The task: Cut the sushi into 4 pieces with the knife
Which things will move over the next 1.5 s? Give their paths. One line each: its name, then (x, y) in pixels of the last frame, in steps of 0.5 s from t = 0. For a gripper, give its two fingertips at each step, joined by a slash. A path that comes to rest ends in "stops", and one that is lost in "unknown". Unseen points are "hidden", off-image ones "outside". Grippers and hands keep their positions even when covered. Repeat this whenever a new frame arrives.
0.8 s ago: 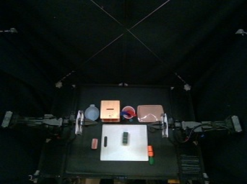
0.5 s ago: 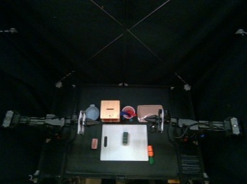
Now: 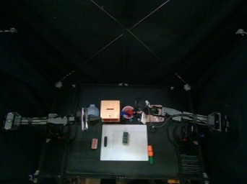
right gripper: (135, 118)/(137, 113) (127, 118)/(129, 111) (126, 117)/(127, 112) (126, 116)/(126, 113)

